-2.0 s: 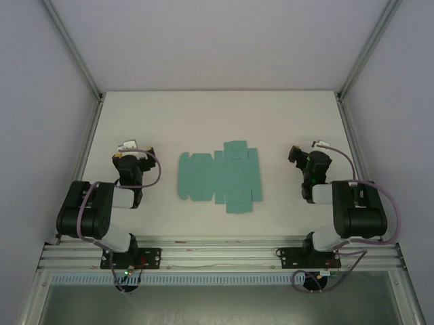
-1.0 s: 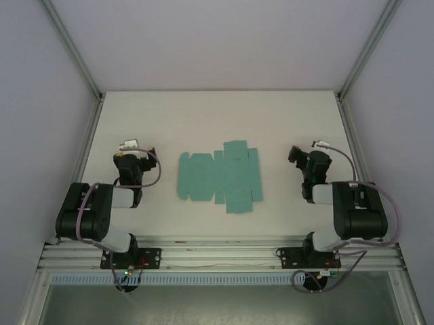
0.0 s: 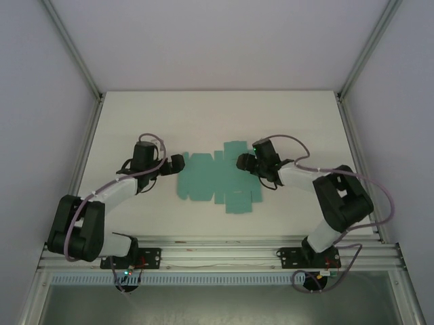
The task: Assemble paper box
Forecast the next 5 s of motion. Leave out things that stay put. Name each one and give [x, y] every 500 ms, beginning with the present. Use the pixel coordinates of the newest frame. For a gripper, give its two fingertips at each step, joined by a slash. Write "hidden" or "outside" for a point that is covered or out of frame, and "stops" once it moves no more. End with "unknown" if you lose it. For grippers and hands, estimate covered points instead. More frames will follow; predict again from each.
teal paper box: [221, 176] [220, 175] [220, 172] [220, 137] [220, 131] [225, 150] [221, 168] [219, 177] [220, 175] [218, 176] [214, 174]
robot's left gripper: [163, 162]/[183, 159] [184, 167]/[196, 164] [193, 161]/[193, 161] [188, 132]/[189, 132] [184, 130]/[184, 130] [156, 144]/[174, 138] [153, 159]/[173, 152] [173, 147]/[191, 141] [196, 143]/[209, 140] [210, 150]/[216, 147] [217, 146]/[219, 145]
robot's right gripper: [237, 163]/[251, 164] [237, 163]/[250, 165] [238, 160]/[251, 162] [258, 137]/[270, 137] [260, 140]/[261, 140] [257, 151]/[257, 151] [242, 156]/[242, 156] [230, 154]/[230, 154] stops

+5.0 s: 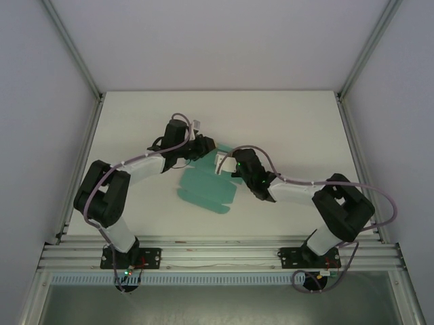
teal paper box: [214, 174] [214, 168] [212, 169] [211, 167] [213, 167] [213, 167] [212, 167] [214, 169] [220, 174] [220, 173] [225, 170]
robot's left gripper: [217, 146]/[219, 145] [174, 150]/[192, 144] [165, 163]/[182, 157] [184, 162]/[195, 159] [186, 160]/[197, 158] [180, 157]/[193, 155] [191, 155]/[202, 153] [186, 159]/[201, 158] [150, 146]/[171, 140] [180, 134]/[192, 132] [198, 149]/[206, 151]

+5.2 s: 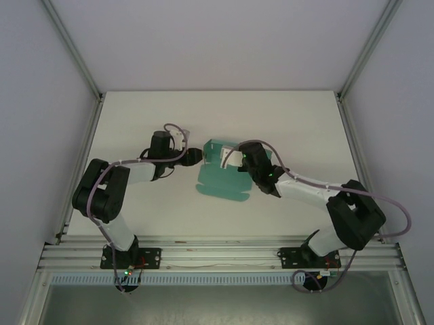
teal paper box: [228, 168] [227, 167] [227, 167] [225, 167] [224, 167] [223, 167] [222, 167] [221, 167] [216, 167] [211, 167] [211, 166]
robot's left gripper: [196, 151]/[205, 152] [200, 151]/[208, 154] [202, 153]/[211, 158] [209, 151]/[214, 153] [211, 147]/[211, 147] [203, 148]/[210, 150] [201, 146]/[210, 148] [207, 146]/[208, 146] [203, 149]/[204, 149] [196, 151]/[197, 151] [194, 149]/[195, 149]
robot's right gripper: [237, 146]/[237, 145] [235, 145]/[235, 145] [235, 146]/[235, 146] [233, 147]/[233, 147] [232, 148]/[232, 148] [231, 149]/[231, 149] [230, 149]/[230, 149] [229, 148]/[229, 148] [227, 151]/[227, 148] [232, 152]/[245, 130] [240, 139]/[263, 124]

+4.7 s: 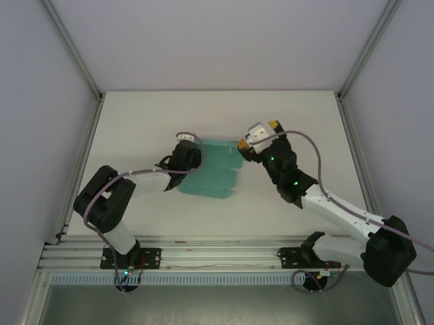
teal paper box: [211, 167] [211, 165] [211, 162] [212, 159] [212, 156] [212, 156] [212, 156] [211, 158] [212, 160] [212, 162] [211, 164]
robot's right gripper: [242, 140]/[263, 121] [237, 144]/[259, 129] [224, 138]/[246, 126] [236, 138]/[261, 131] [250, 157]/[275, 152] [242, 150]/[266, 144] [228, 147]/[250, 140] [235, 145]/[259, 136] [257, 142]/[270, 135] [250, 147]/[256, 139] [236, 158]/[240, 148]

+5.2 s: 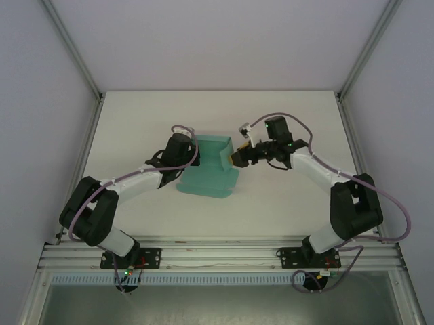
teal paper box: [210, 165] [211, 161] [217, 156] [220, 156] [216, 159] [216, 169] [210, 196] [208, 182] [210, 174] stops
robot's left gripper: [197, 147]/[198, 147] [196, 147]/[197, 147] [199, 145]/[200, 145] [200, 147]/[201, 147] [197, 146]/[198, 146] [201, 156]/[202, 156] [202, 178]/[203, 179] [207, 167]/[208, 168] [210, 158]/[211, 162] [216, 146]/[220, 167] [200, 114]/[221, 131]
robot's right gripper: [229, 159]/[234, 149] [223, 146]/[228, 142] [233, 135]/[234, 134] [233, 135]/[234, 134] [219, 143]/[241, 131] [255, 142]/[281, 138] [264, 158]/[290, 154] [268, 161]/[294, 158] [274, 161]/[300, 160] [273, 163]/[300, 161] [258, 167]/[282, 159]

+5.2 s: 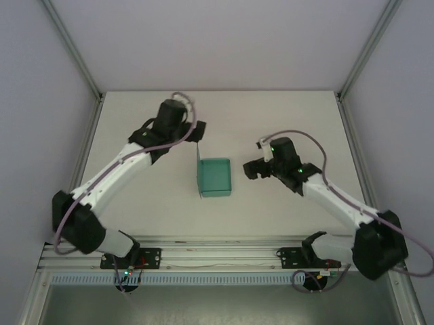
teal paper box: [212, 175] [212, 175] [209, 168] [212, 166] [215, 165] [215, 165] [215, 165] [213, 164] [214, 158] [217, 149] [216, 147]
robot's left gripper: [176, 115]/[202, 124] [145, 153]/[170, 150] [144, 152]/[169, 148] [147, 150]/[171, 146] [168, 143]/[190, 148] [187, 139]/[202, 153] [193, 147]/[199, 153] [192, 150]/[194, 152] [197, 145]/[197, 145] [200, 138]/[200, 138] [200, 134]/[201, 134]
robot's right gripper: [246, 167]/[265, 154] [214, 167]/[217, 152] [222, 165]/[223, 162] [230, 179]/[235, 177] [225, 168]/[243, 162] [229, 154]/[242, 134] [231, 153]/[234, 145] [231, 152]/[232, 149] [230, 146]/[231, 146] [226, 137]/[226, 137] [225, 139]/[226, 139]

